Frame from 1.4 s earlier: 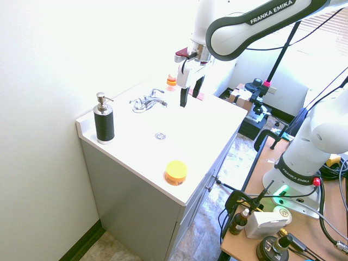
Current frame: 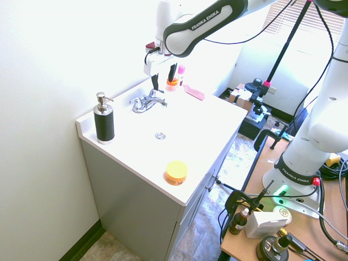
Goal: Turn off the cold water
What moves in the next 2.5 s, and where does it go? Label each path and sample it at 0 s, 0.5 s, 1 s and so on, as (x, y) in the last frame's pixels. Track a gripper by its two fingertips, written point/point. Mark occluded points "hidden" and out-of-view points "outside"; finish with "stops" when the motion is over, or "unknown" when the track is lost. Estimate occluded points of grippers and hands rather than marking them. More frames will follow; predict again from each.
robot gripper: (156, 90)/(170, 82) (160, 93)/(174, 85) (163, 96)/(177, 87) (163, 93)/(176, 84) (162, 90)/(175, 82) (158, 90)/(173, 83)

